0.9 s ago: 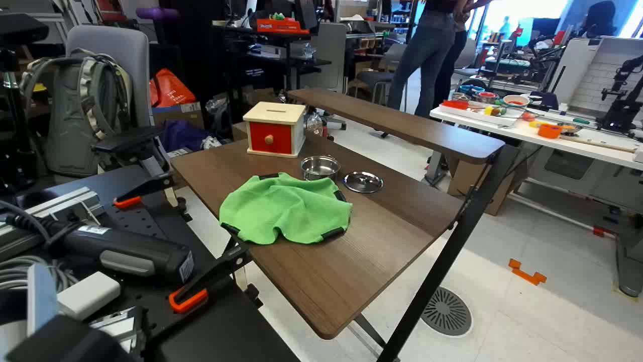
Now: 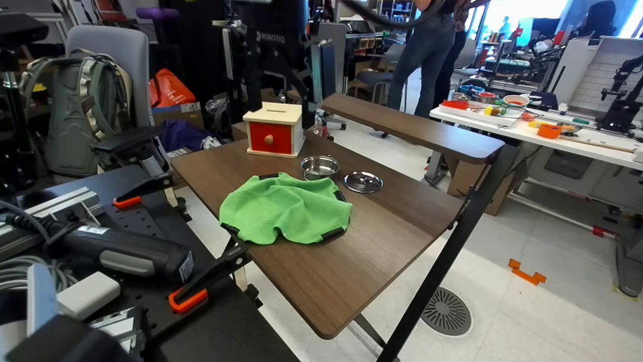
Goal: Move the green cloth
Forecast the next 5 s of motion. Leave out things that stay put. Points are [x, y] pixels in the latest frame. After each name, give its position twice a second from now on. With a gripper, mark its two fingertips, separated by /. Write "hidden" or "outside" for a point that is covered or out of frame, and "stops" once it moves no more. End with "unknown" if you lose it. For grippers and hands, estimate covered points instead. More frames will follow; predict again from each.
green cloth: [285, 209] [285, 209] [285, 209] [285, 209] [286, 210] [300, 217] [322, 228] [341, 232] [355, 228] [369, 224] [376, 220]
black two-finger gripper: [253, 109]/[311, 111] [249, 146]/[299, 155] [244, 184]/[287, 200] [248, 201]/[289, 218] [257, 208]/[298, 222] [276, 219]/[316, 233] [301, 231]/[339, 248] [325, 236]/[362, 254] [348, 232]/[385, 250] [369, 228]/[406, 246] [370, 217]/[409, 233]

